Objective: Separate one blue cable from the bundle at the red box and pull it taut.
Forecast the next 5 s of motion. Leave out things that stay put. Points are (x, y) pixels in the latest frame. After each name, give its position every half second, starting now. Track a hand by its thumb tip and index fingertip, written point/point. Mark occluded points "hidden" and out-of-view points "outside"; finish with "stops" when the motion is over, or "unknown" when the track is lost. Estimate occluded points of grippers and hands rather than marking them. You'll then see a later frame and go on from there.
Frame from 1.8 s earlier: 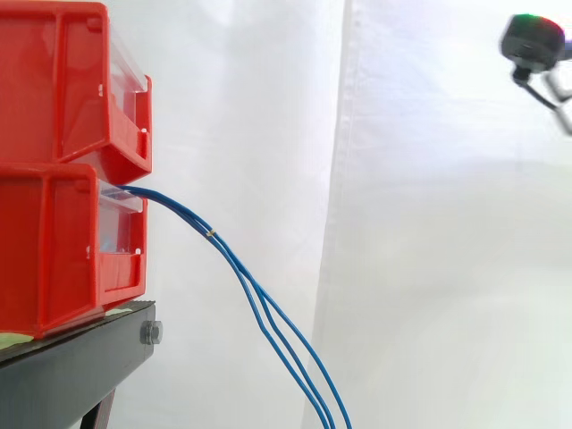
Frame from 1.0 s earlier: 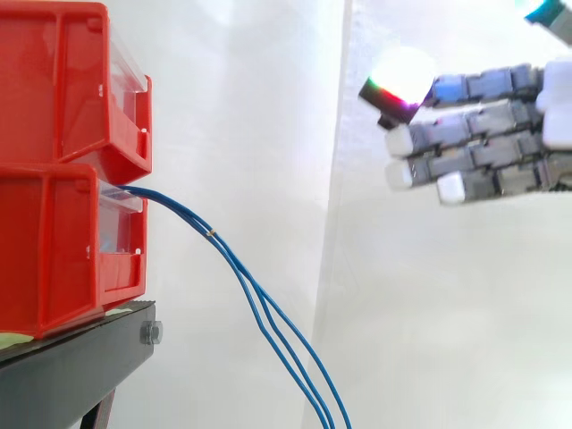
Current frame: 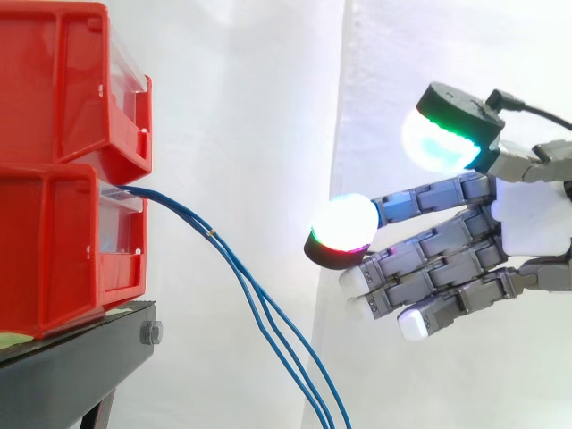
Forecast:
five-fingered robot hand: (422, 142)/(334, 224) (413, 166)/(328, 242) (374, 219)/(295, 292) (333, 277)/(255, 351) (302, 297)/(219, 372) (283, 307)/(211, 384) (265, 254)/(196, 328) (268, 217)/(195, 306) (251, 238)/(181, 325) (235, 251)/(172, 337) (242, 258)/(182, 339)

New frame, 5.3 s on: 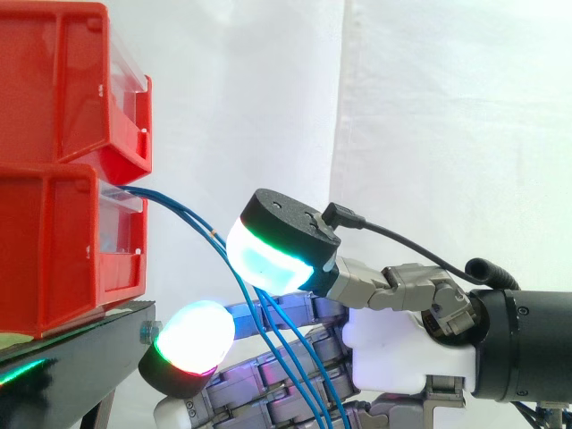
blue cable: (241, 284) (240, 285) (240, 285) (244, 283) (247, 281) (250, 281) (255, 279) (249, 281) (248, 282) (239, 286) (230, 287)
blue cable: (252, 282) (252, 282) (253, 282) (260, 278) (265, 275) (270, 272) (275, 269) (271, 273) (266, 275) (254, 280) (251, 279)
blue cable: (256, 282) (256, 282) (256, 282) (264, 281) (275, 277) (284, 273) (294, 268) (289, 273) (278, 274) (256, 280) (256, 281)
five-fingered robot hand: (246, 262)/(188, 340) (249, 264)/(197, 327) (247, 235)/(196, 307) (252, 222)/(209, 289) (250, 214)/(213, 278) (246, 203)/(213, 269) (245, 195)/(213, 258) (255, 208)/(222, 267) (254, 210)/(224, 264) (249, 209)/(221, 262) (245, 199)/(215, 258)

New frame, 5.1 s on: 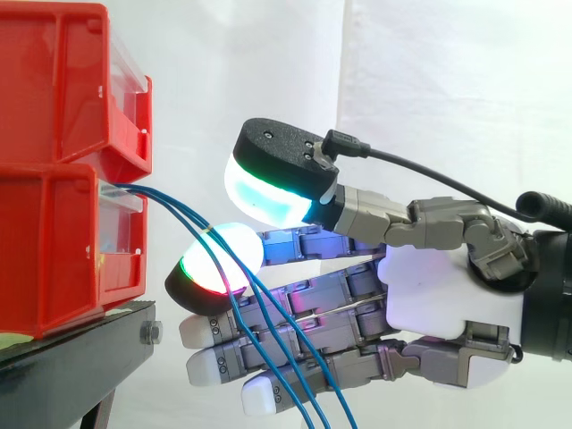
blue cable: (228, 288) (225, 290) (227, 288) (233, 286) (242, 282) (226, 290) (221, 292) (216, 293) (219, 292) (226, 290) (238, 286)
five-fingered robot hand: (244, 196)/(214, 257) (225, 242)/(197, 301) (221, 230)/(190, 292) (215, 222)/(186, 278) (206, 215)/(182, 263) (210, 215)/(185, 273) (216, 244)/(186, 304) (206, 233)/(175, 295) (192, 220)/(169, 273) (182, 233)/(170, 269) (193, 224)/(177, 273)

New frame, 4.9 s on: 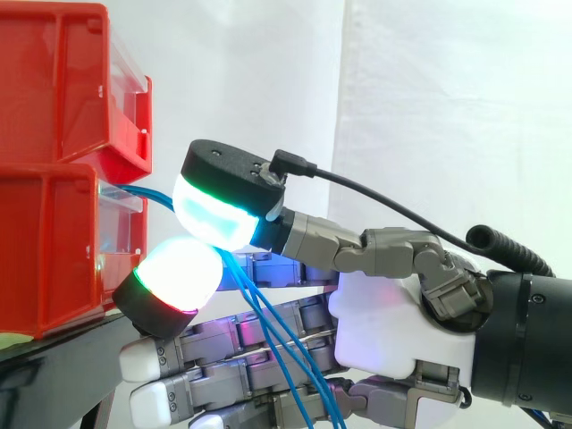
blue cable: (241, 284) (223, 291) (205, 298) (212, 296) (231, 289) stops
blue cable: (240, 283) (243, 284) (247, 285) (248, 283) (262, 277) (282, 273) (302, 270) (320, 239) (327, 218) stops
blue cable: (249, 282) (249, 284) (249, 285) (250, 283) (274, 276) (291, 268) (309, 261) (335, 228) (342, 209) stops
five-fingered robot hand: (192, 221)/(176, 271) (196, 236)/(180, 284) (200, 252)/(184, 298) (202, 249)/(189, 288) (212, 234)/(203, 270) (222, 220)/(215, 259) (231, 205)/(226, 249) (243, 167)/(237, 219) (251, 150)/(243, 199) (252, 148)/(242, 198) (254, 139)/(241, 201)

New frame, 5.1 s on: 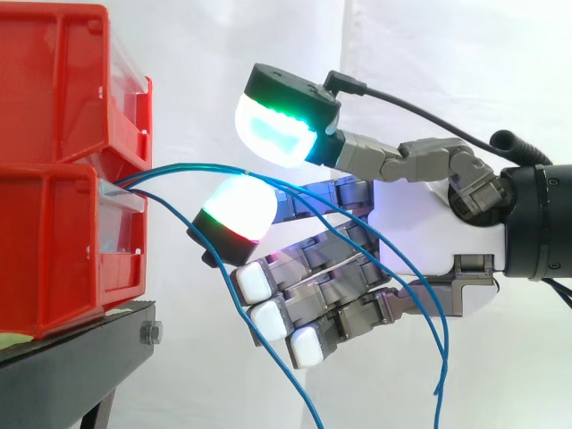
blue cable: (324, 221) (322, 222) (318, 224) (319, 225) (326, 219) (326, 219) (325, 220) (325, 223) (324, 226) (323, 230) (321, 235)
blue cable: (343, 213) (342, 214) (338, 218) (338, 220) (347, 211) (347, 210) (344, 212) (342, 217) (341, 221) (340, 225) (338, 230)
five-fingered robot hand: (255, 138)/(240, 201) (253, 148)/(240, 204) (252, 153)/(241, 208) (251, 169)/(243, 210) (252, 151)/(240, 201) (253, 134)/(242, 201) (249, 149)/(247, 202) (250, 162)/(250, 207) (251, 167)/(250, 212) (251, 172)/(250, 216) (252, 176)/(249, 221)

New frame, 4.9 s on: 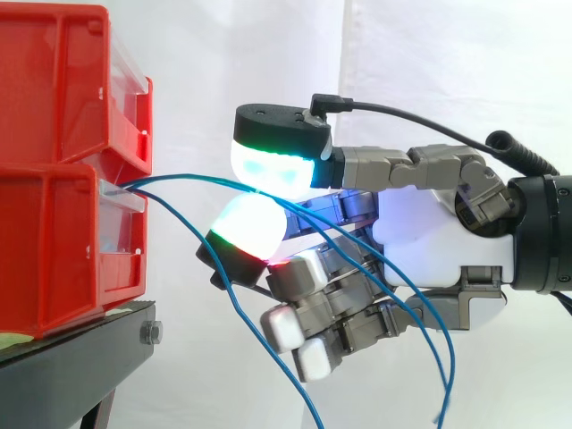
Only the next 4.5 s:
blue cable: (231, 288) (230, 288) (230, 288) (228, 288) (225, 289) (223, 290) stops
blue cable: (322, 233) (318, 240) (314, 247) (308, 248) (307, 247) (310, 247) (314, 247) (313, 247) (313, 248) (320, 242)
blue cable: (340, 229) (334, 236) (327, 243) (320, 246) (318, 247) (320, 247) (323, 247) (323, 247) (324, 247) (343, 241)
five-fingered robot hand: (252, 175)/(249, 220) (254, 178)/(246, 224) (255, 181)/(243, 228) (259, 187)/(242, 228) (263, 194)/(242, 227) (268, 203)/(244, 226) (273, 211)/(246, 225) (274, 214)/(248, 225) (276, 217)/(250, 225) (276, 193)/(254, 223)

